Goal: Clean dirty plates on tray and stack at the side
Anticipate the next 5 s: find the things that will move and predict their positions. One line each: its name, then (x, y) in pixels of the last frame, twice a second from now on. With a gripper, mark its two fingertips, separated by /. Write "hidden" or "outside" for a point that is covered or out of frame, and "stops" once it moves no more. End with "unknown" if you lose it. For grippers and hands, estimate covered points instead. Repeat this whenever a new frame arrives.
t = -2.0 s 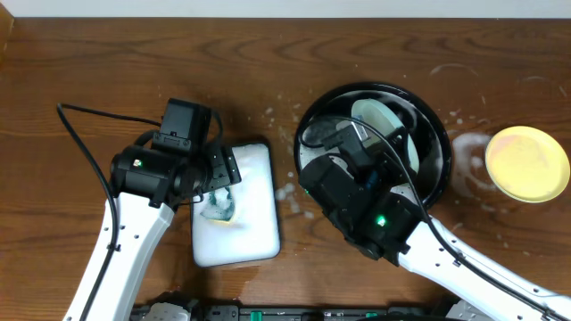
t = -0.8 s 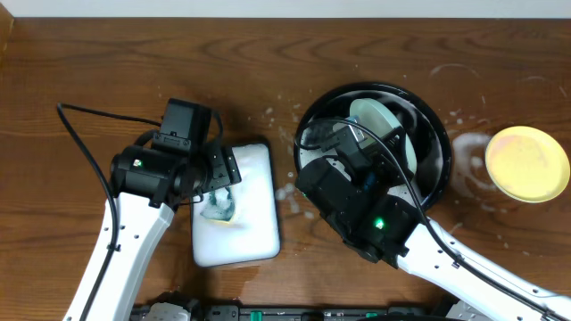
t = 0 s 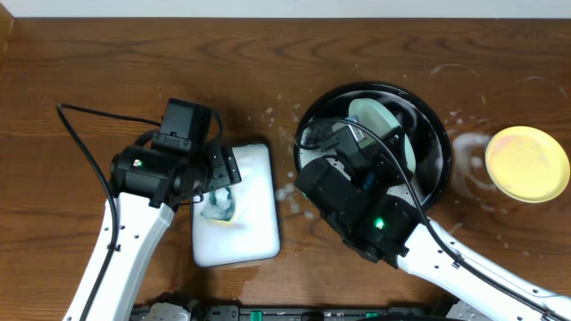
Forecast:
pale green plate: (381, 140) (419, 133) (458, 125) (496, 118) (517, 146) (526, 159) stops
robot's right gripper: (399, 130)/(399, 130) (400, 129)/(400, 129) (439, 129)/(439, 129) (542, 147)/(542, 147) (557, 186)/(557, 187) (539, 104)/(553, 121) (405, 142)/(428, 142) (367, 153)/(408, 140) (368, 158)/(408, 145) stops

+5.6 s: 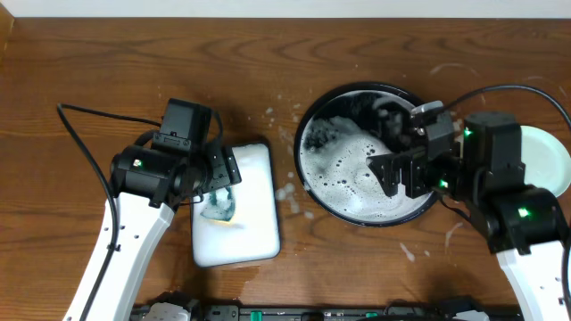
robot's left gripper: (193, 181)/(231, 168) (193, 181)/(231, 168) (193, 181)/(231, 168) (193, 181)/(231, 168) (193, 181)/(231, 168) (183, 164)/(222, 151) (130, 168)/(169, 153) (143, 161)/(182, 149) (151, 157)/(188, 146) (144, 162)/(183, 152) (147, 177)/(185, 173)
robot's right gripper: (369, 159)/(410, 145) (393, 162)/(443, 142) (395, 198)/(445, 179) (391, 192)/(439, 176) stops

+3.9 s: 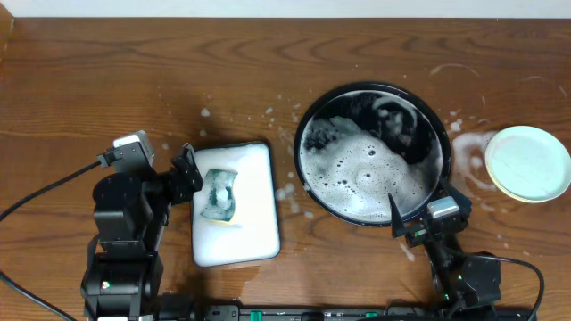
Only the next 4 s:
robot's left gripper: (151, 158)/(188, 146) (147, 157)/(186, 147) (143, 176)/(182, 172) (164, 185)/(199, 180) stops

